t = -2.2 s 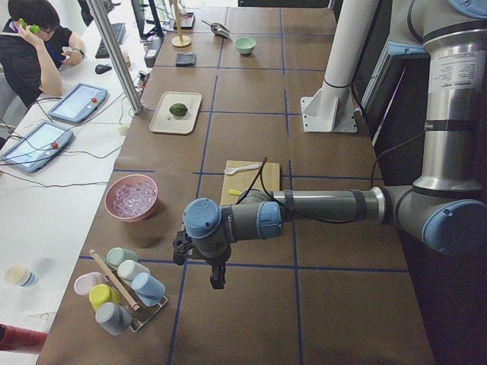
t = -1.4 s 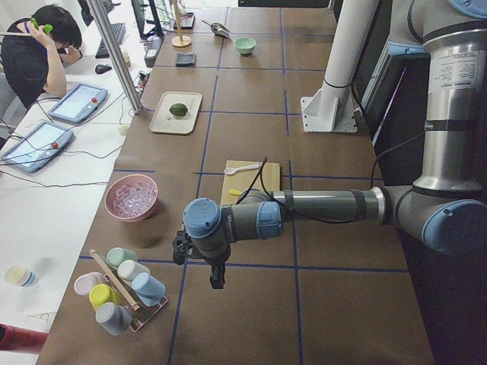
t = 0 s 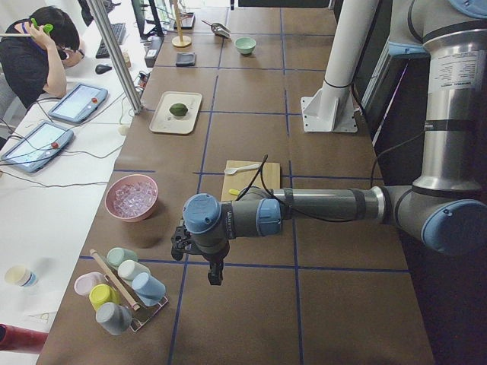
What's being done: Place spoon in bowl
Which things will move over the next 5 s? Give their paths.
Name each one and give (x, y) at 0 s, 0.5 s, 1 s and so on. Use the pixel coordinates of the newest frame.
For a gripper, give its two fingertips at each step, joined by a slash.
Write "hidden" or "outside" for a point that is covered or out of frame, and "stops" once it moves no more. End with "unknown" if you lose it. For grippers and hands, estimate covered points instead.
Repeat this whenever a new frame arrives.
green bowl: (245, 46) (245, 46) (245, 46) (245, 46) (245, 45) (240, 40) (235, 48) (235, 71) (238, 88) (241, 104) (242, 105)
robot's right gripper: (233, 11)/(232, 6) (235, 28)/(236, 23) (242, 39)/(242, 33) (244, 42)/(244, 36) (245, 41)/(245, 40) (244, 34)/(244, 34) (236, 40)/(236, 39) (239, 64)/(240, 64) (246, 88)/(246, 87) (245, 97)/(245, 96) (246, 99)/(246, 98)

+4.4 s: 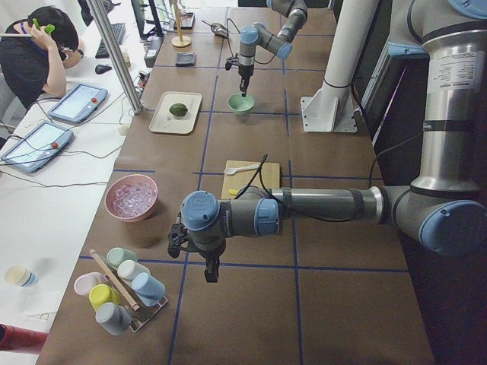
robot's left gripper: (216, 276)/(219, 247) (216, 277)/(219, 248) (211, 272)/(216, 244) (210, 220)/(214, 197) (229, 184)/(228, 165) (239, 170)/(238, 154) (240, 172)/(239, 157) (241, 175)/(239, 161) (241, 176)/(239, 163) stops
robot's right gripper: (245, 96)/(245, 96) (246, 98)/(246, 98) (245, 100)/(247, 94) (238, 93)/(242, 84) (231, 73)/(233, 63) (226, 44)/(226, 36) (227, 30)/(227, 23) stops

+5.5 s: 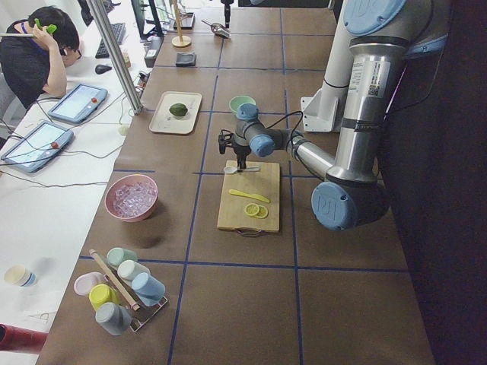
white spoon: (240, 170) (243, 153) (246, 137) (249, 120) (250, 115) (250, 110) (251, 105) stops
robot's left gripper: (241, 173)/(240, 169) (243, 166)/(242, 165) (248, 150)/(248, 149) (249, 121)/(249, 120) (251, 99)/(250, 98) (249, 97)/(248, 96) (249, 98)/(248, 96) (251, 101)/(247, 89) (247, 112)/(244, 99) (227, 138)/(230, 122) (213, 177)/(218, 157)
robot's right gripper: (228, 28)/(227, 21) (228, 28)/(227, 21) (228, 28)/(228, 21) (229, 28)/(228, 21) (230, 29)/(230, 21) (230, 29)/(230, 21) (230, 29)/(230, 21) (230, 28)/(230, 21) (233, 21)/(232, 14) (239, 7)/(237, 1) (243, 3)/outside

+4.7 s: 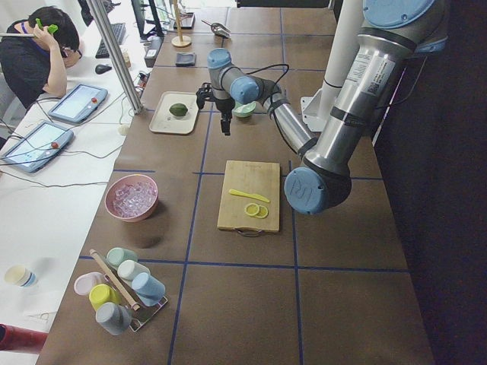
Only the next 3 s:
robot's left gripper: (220, 153)/(224, 136) (206, 198)/(213, 177) (201, 248)/(209, 222) (209, 271)/(215, 242) (221, 282)/(226, 253) stops

